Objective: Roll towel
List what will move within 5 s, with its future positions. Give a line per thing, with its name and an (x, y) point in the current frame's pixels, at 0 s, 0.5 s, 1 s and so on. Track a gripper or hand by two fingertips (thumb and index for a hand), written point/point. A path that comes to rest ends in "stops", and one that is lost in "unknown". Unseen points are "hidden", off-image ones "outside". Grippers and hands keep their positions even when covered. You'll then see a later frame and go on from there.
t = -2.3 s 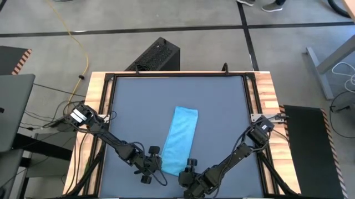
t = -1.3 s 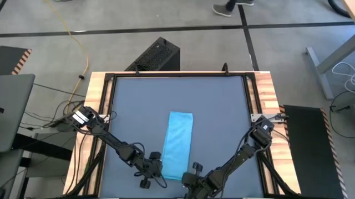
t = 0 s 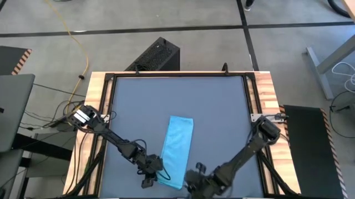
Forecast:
human hand on the left: outside outside outside outside (338, 38)/(329, 34) (283, 2)/(277, 6) outside outside outside outside outside
robot's left gripper: (156, 179)/(156, 179) (159, 178)/(159, 178) (159, 178)/(159, 178) (159, 178)/(159, 178) (158, 179)/(158, 179) (156, 182)/(156, 182) (157, 182)/(157, 182) (149, 179)/(149, 179) (158, 179)/(156, 181) (165, 184)/(161, 192) (163, 182)/(160, 189)
robot's right gripper: (184, 188)/(186, 181) (184, 190)/(184, 183) (182, 191)/(180, 184) (181, 191)/(179, 185) (180, 187)/(180, 187) (183, 190)/(183, 190) (184, 190)/(184, 190) (185, 190)/(185, 190) (184, 189)/(184, 188) stops

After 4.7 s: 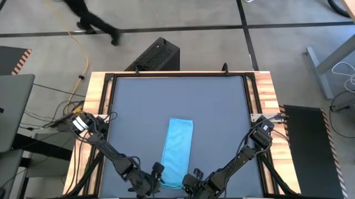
robot's left gripper: (165, 183)/(161, 191) (163, 183)/(160, 189) (159, 185)/(159, 185) (156, 186)/(156, 186) (158, 183)/(158, 185) (157, 185)/(155, 188) (161, 187)/(159, 189) (161, 182)/(159, 184) (158, 181)/(158, 182) stops
robot's right gripper: (183, 187)/(183, 187) (183, 187)/(183, 187) (183, 187)/(183, 187) (184, 189)/(184, 189) (183, 191)/(183, 190) (182, 191)/(183, 191) (182, 191)/(183, 191) (182, 192)/(183, 191) (182, 192)/(183, 191) (185, 193)/(187, 191) outside/(185, 197)

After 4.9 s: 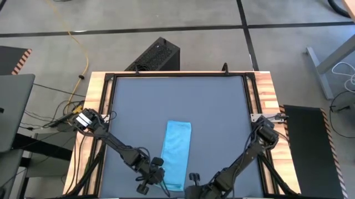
robot's left gripper: (157, 182)/(157, 182) (158, 183)/(158, 183) (157, 183)/(157, 183) (157, 183)/(157, 183) (158, 182)/(158, 182) (155, 189)/(155, 189) (155, 189)/(154, 192) (158, 189)/(155, 194) (159, 193)/(156, 197) (160, 190)/(157, 193) (162, 191)/(159, 194)
robot's right gripper: outside/(185, 197) (185, 192)/(184, 189) (183, 193)/(179, 188) (182, 192)/(178, 187) (182, 191)/(182, 191) (183, 196)/(183, 195) (185, 198)/(185, 198) (183, 196)/(183, 196) stops

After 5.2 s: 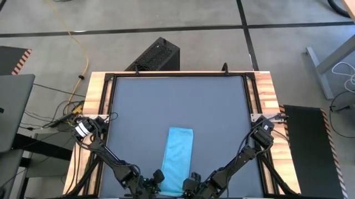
robot's left gripper: (161, 190)/(161, 191) (155, 197)/(155, 197) (157, 193)/(157, 193) (152, 191)/(151, 194) (156, 188)/(154, 193) (160, 195)/outside (161, 195)/outside (163, 194)/outside (163, 190)/(158, 197) (159, 190)/(159, 190) (155, 194)/(155, 194)

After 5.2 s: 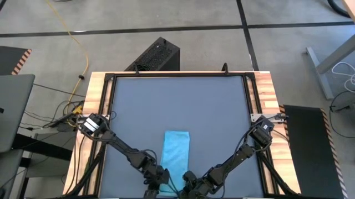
light blue towel: (174, 164) (174, 158) (174, 152) (175, 148) (175, 149) (175, 150) stops
robot's left gripper: (156, 193)/(156, 193) (163, 179)/(163, 179) (162, 168)/(162, 168) (161, 178)/(161, 178) stops
robot's right gripper: outside (183, 186)/(184, 185) (184, 168)/(186, 167) (185, 178)/(186, 177) (185, 182)/(186, 180) (187, 177)/(189, 174) (187, 184)/(186, 175) (182, 182)/(181, 174) (183, 183)/(181, 175) (185, 182)/(184, 179) (185, 186)/(185, 185)

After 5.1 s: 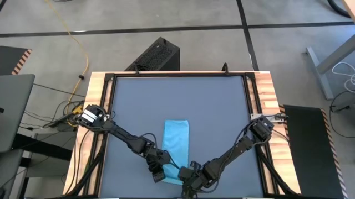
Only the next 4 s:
robot's left gripper: (161, 180)/(161, 180) (159, 179)/(159, 179) (151, 173)/(152, 177) (161, 179)/(158, 184) (166, 176)/(162, 184) (165, 174)/(162, 181) (163, 177)/(163, 177) (161, 176)/(161, 176) (160, 178)/(160, 178)
robot's right gripper: (185, 186)/(185, 186) (185, 180)/(185, 179) (186, 179)/(186, 179) (185, 177)/(185, 177) (185, 178)/(185, 178) (184, 177)/(185, 177) (184, 178)/(185, 176) (185, 177)/(186, 176) (188, 183)/(189, 177)

